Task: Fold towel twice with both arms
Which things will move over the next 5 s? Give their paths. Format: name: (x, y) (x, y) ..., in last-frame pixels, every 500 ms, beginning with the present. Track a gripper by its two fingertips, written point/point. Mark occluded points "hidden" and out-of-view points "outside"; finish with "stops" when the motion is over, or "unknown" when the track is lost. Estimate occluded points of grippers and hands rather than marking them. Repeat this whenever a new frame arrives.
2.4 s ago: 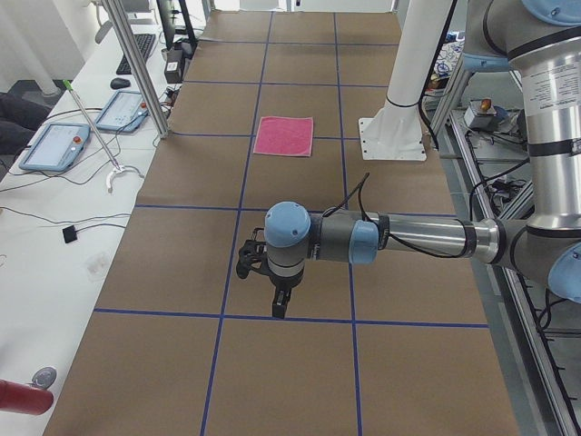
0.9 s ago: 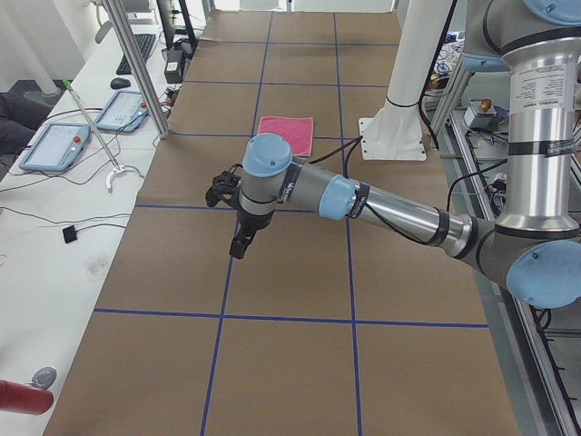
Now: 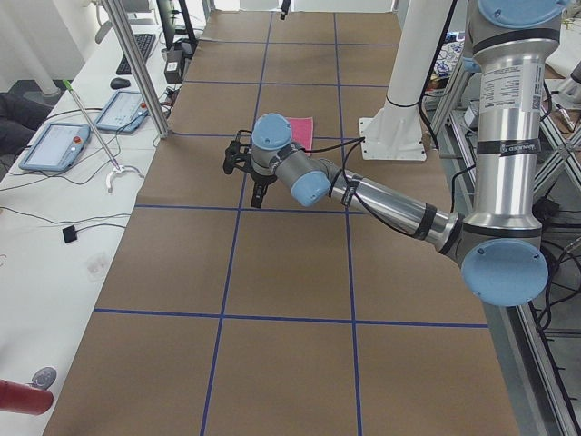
robot's left gripper: (256, 204)/(264, 177) (273, 186)/(274, 161) (285, 170)/(282, 148) (300, 159)/(293, 138) (306, 154)/(299, 134) (307, 154)/(300, 134) (307, 154)/(300, 135) stops
robot's right gripper: (283, 18)/(286, 14) (286, 41)/(292, 38) (288, 62)/(298, 61) (292, 87)/(303, 85) (297, 104)/(307, 104) (307, 114)/(315, 112) (309, 116)/(314, 115) (310, 117)/(314, 116) (311, 117)/(312, 117) stops

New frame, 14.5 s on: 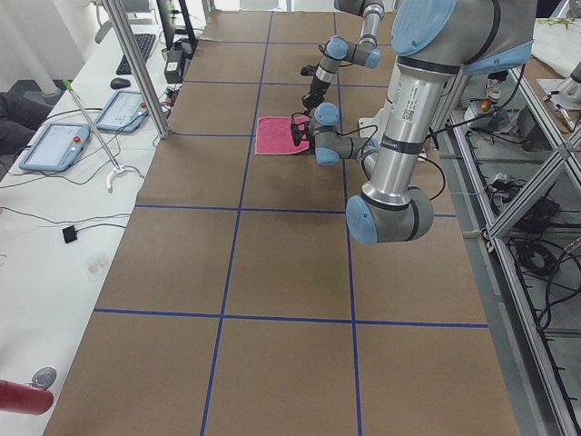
robot's left gripper: (309, 150)/(307, 139) (312, 150)/(311, 143) (313, 149)/(312, 144) (312, 147)/(312, 144) (312, 148)/(311, 144) (311, 146)/(311, 145) (312, 140)/(312, 139) (314, 129)/(314, 129) (305, 128)/(305, 128) (291, 130)/(291, 130) (285, 135)/(285, 134)
robot's right gripper: (306, 114)/(306, 114) (306, 114)/(306, 114) (306, 113)/(306, 113) (305, 113)/(305, 113) (305, 113)/(305, 113) (305, 113)/(305, 113) (304, 111)/(304, 111) (308, 105)/(308, 105) (304, 105)/(304, 105) (293, 104)/(293, 104) (281, 101)/(281, 101)

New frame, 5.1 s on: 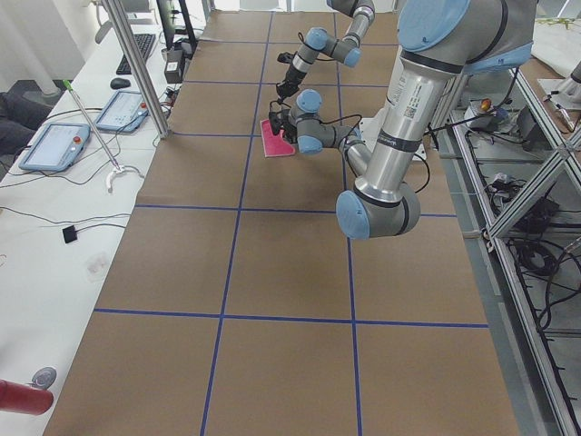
robot's left gripper: (284, 136)/(284, 136) (282, 138)/(282, 138) (278, 138)/(278, 138) (277, 141)/(277, 141) (276, 143)/(276, 142) (276, 145)/(276, 144) (276, 145)/(276, 145) (275, 151)/(272, 135) (278, 151)/(273, 131) (281, 151)/(273, 132) (288, 150)/(278, 132)
robot's right gripper: (278, 102)/(278, 102) (272, 102)/(272, 102) (268, 103)/(268, 103) (266, 105)/(266, 105) (265, 106)/(265, 106) (264, 107)/(264, 107) (262, 111)/(262, 111) (255, 108)/(262, 107) (250, 98)/(261, 93) (247, 79)/(253, 71) (246, 49)/(247, 40)

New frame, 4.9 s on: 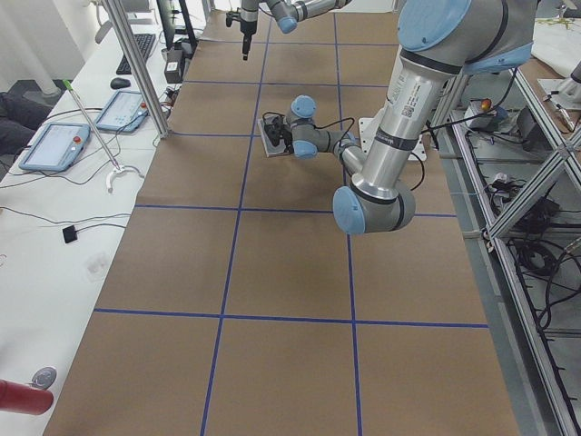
pink and grey towel: (276, 135) (276, 135) (276, 135) (276, 135) (276, 135) (276, 135) (276, 136) (276, 138) (275, 140) (273, 143) (270, 145)
robot's left gripper: (286, 150)/(276, 132) (295, 150)/(285, 133) (296, 151)/(286, 137) (294, 152)/(284, 140) (294, 152)/(285, 142) (294, 152)/(285, 145) (292, 151)/(287, 147) (289, 148)/(289, 148) (286, 149)/(286, 149) (276, 150)/(276, 149) (272, 149)/(271, 149)
robot's right gripper: (246, 58)/(248, 48) (248, 35)/(248, 25) (249, 31)/(249, 22) (249, 31)/(248, 21) (249, 30)/(248, 21) (249, 30)/(248, 21) (249, 30)/(248, 21) (249, 30)/(248, 21) (251, 29)/(251, 20) (264, 18)/(263, 10) (277, 8)/outside

